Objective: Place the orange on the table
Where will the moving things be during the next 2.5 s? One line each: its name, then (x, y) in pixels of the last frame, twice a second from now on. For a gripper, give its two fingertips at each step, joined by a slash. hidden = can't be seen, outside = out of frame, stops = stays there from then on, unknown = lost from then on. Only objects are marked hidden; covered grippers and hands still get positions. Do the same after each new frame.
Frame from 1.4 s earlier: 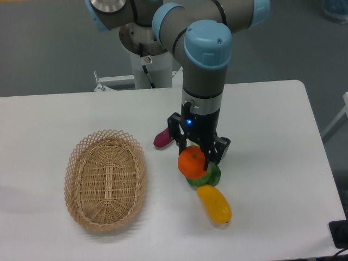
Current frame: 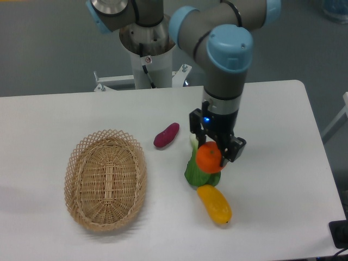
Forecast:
orange: (210, 157) (221, 152) (233, 147) (238, 147) (232, 151) (232, 152)
gripper: (220, 163)/(201, 149) (249, 167)/(232, 152) (260, 145)/(242, 133) (248, 150)/(231, 139) (245, 155)/(225, 143) (247, 155)/(223, 141)

